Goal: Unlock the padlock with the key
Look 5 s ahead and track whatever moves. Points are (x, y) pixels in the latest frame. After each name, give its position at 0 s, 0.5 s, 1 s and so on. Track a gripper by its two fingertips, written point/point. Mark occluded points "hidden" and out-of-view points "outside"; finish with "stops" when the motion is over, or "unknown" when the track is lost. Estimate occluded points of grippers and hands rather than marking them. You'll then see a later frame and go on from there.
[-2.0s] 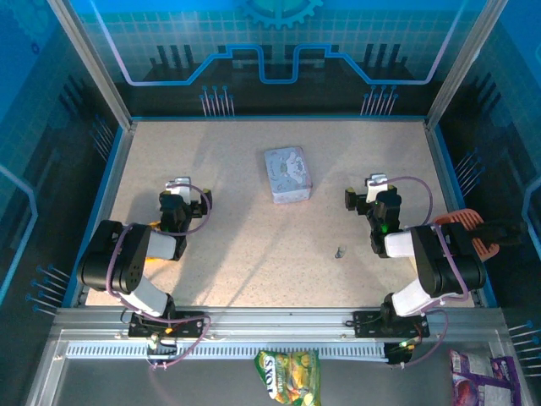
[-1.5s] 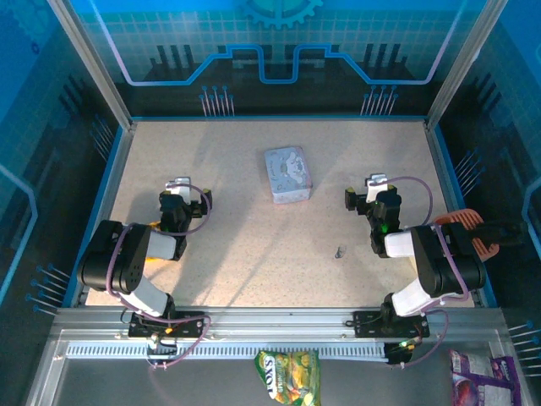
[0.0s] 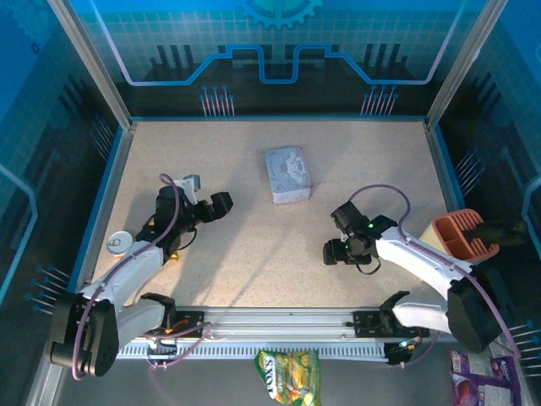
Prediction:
small silver keys on a ring: hidden hidden hidden hidden hidden hidden hidden (323, 203) (313, 196) (304, 192) (298, 193)
robot's left gripper: (208, 203)/(230, 197) (208, 205)/(230, 199) (208, 206)/(230, 200) (209, 206)/(230, 200) (212, 207)/(233, 202) (257, 232)/(273, 238) (270, 233)/(283, 246) (282, 225)/(291, 245) (293, 205)/(301, 227) (298, 197)/(304, 217) (297, 194)/(304, 210)
robot's right gripper: (330, 259)/(351, 258) (332, 261)/(346, 260) (335, 257)/(343, 257) (339, 252)/(339, 252) (339, 248)/(339, 248) (337, 246)/(337, 246) (333, 236)/(333, 236) (327, 210)/(327, 210) (317, 196)/(317, 196) (307, 193)/(307, 193) (302, 193)/(302, 193)

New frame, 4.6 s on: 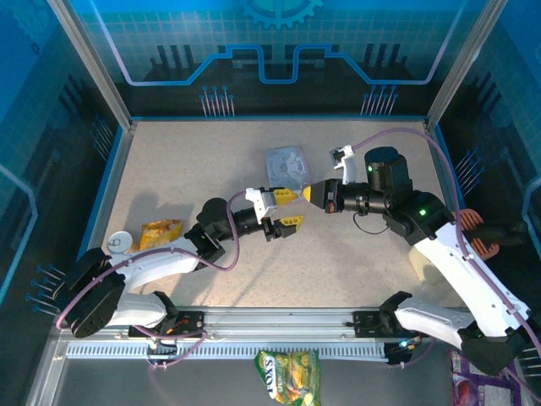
small silver keys on a ring: (302, 191) (298, 194) (296, 196) (296, 198) (291, 201) (275, 225) (266, 254) stops
robot's left gripper: (298, 197)/(305, 216) (297, 193)/(303, 208) (297, 196)/(301, 205) (297, 198)/(300, 203) (296, 203)/(296, 204) (275, 229)/(275, 229) (258, 262)/(258, 262) (259, 265)/(259, 265) (261, 263)/(261, 263) stops
robot's right gripper: (305, 192)/(306, 192) (301, 194)/(302, 194) (300, 196)/(300, 196) (300, 198)/(300, 198) (301, 198)/(306, 198) (319, 217)/(328, 215) (292, 270)/(291, 252) (274, 261)/(274, 250) (268, 257)/(268, 249) stops

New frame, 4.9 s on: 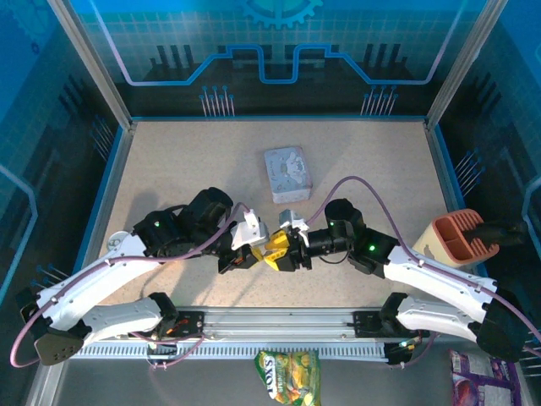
small silver keys on a ring: (265, 257) (265, 256) (271, 235) (277, 214) (283, 193) (282, 189) (280, 189) (279, 191) (278, 198) (278, 203) (279, 205)
robot's left gripper: (261, 260)/(261, 260) (260, 260)/(260, 261) (259, 259)/(259, 261) (248, 212)/(265, 233) (270, 189)/(278, 194) (275, 185)/(280, 187) (276, 184)/(279, 185) (276, 185)/(276, 185) (270, 188)/(270, 188) (277, 200)/(278, 200) (278, 202)/(278, 202)
robot's right gripper: (267, 259)/(267, 248) (267, 255)/(267, 252) (267, 253)/(267, 253) (281, 203)/(281, 203) (290, 191)/(290, 191) (287, 190)/(287, 190) (284, 191)/(284, 191) (284, 190)/(284, 190) (292, 195)/(293, 191) (283, 211)/(285, 204) (282, 210)/(283, 207)

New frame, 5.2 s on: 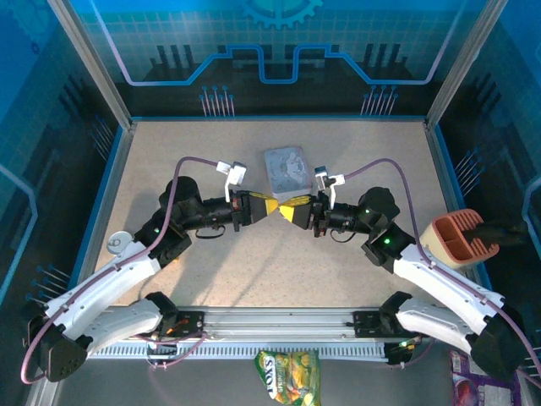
small silver keys on a ring: (279, 206) (278, 206) (278, 206) (280, 204) (329, 187) (347, 187) (355, 192) (359, 196) (357, 197) stops
blue cartoon tin box: (287, 174) (287, 174) (287, 174) (287, 174) (287, 174) (285, 173) (283, 172) (277, 167) (273, 158) stops
robot's left gripper: (277, 202)/(277, 202) (277, 202)/(277, 202) (277, 201)/(277, 201) (266, 193)/(274, 201) (257, 193)/(275, 193) (315, 186)/(334, 188) (326, 183)/(344, 187) (295, 195)/(314, 200) (257, 183)/(276, 185) (272, 184)/(289, 183) (277, 184)/(291, 183)
robot's right gripper: (282, 208)/(282, 207) (282, 209)/(282, 206) (281, 209)/(281, 209) (283, 208)/(283, 208) (327, 185)/(327, 185) (360, 201)/(360, 201) (362, 199)/(362, 199) (362, 199)/(362, 199) (360, 200)/(360, 200) stops

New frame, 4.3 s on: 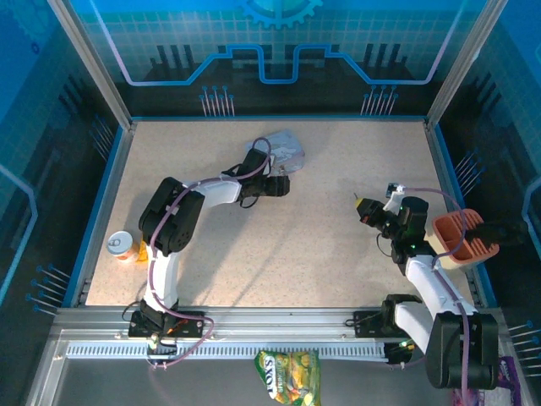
small silver keys on a ring: (356, 197) (355, 198) (354, 198) (349, 200) (340, 203) (331, 206) (308, 200) (294, 177) (292, 168) (289, 164) (288, 161)
blue cartoon tin box: (276, 156) (276, 156) (276, 156) (277, 159) (279, 162) (281, 165) (282, 168) (283, 170) stops
small padlock: (282, 173) hidden hidden hidden hidden hidden hidden hidden hidden hidden (282, 190)
robot's left gripper: (268, 185)/(285, 186) (276, 184)/(292, 183) (278, 182)/(291, 181) (280, 180)/(290, 177) (285, 177)/(289, 176) (289, 183)/(291, 183) (287, 194)/(289, 193) (286, 196)/(288, 195) (285, 196)/(287, 195) (284, 189)/(285, 189) (282, 194)/(284, 193)
robot's right gripper: (359, 201)/(359, 201) (358, 201)/(358, 201) (357, 202)/(357, 202) (356, 202)/(356, 202) (356, 202)/(356, 202) (349, 205)/(349, 205) (309, 213)/(309, 213) (295, 173)/(295, 173) (296, 173)/(296, 173) (291, 164)/(291, 164) (293, 168)/(293, 168)

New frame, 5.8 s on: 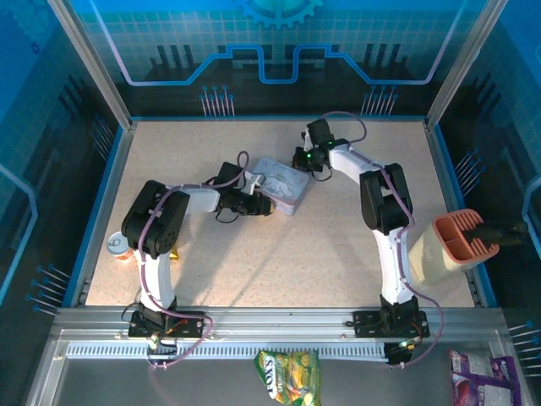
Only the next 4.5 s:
small silver keys on a ring: (294, 157) (297, 165) (301, 173) (296, 194) (282, 225) (279, 213) (277, 204) stops
small padlock: (271, 205) (271, 202) (270, 200) (271, 198) stops
robot's left gripper: (270, 210)/(272, 210) (261, 207)/(263, 206) (267, 203)/(268, 201) (272, 198)/(273, 196) stops
robot's right gripper: (295, 166)/(295, 166) (299, 186)/(299, 186) (307, 174)/(307, 174) (298, 213)/(298, 213) (282, 225)/(282, 225) (281, 213)/(281, 213) (279, 207)/(279, 207) stops

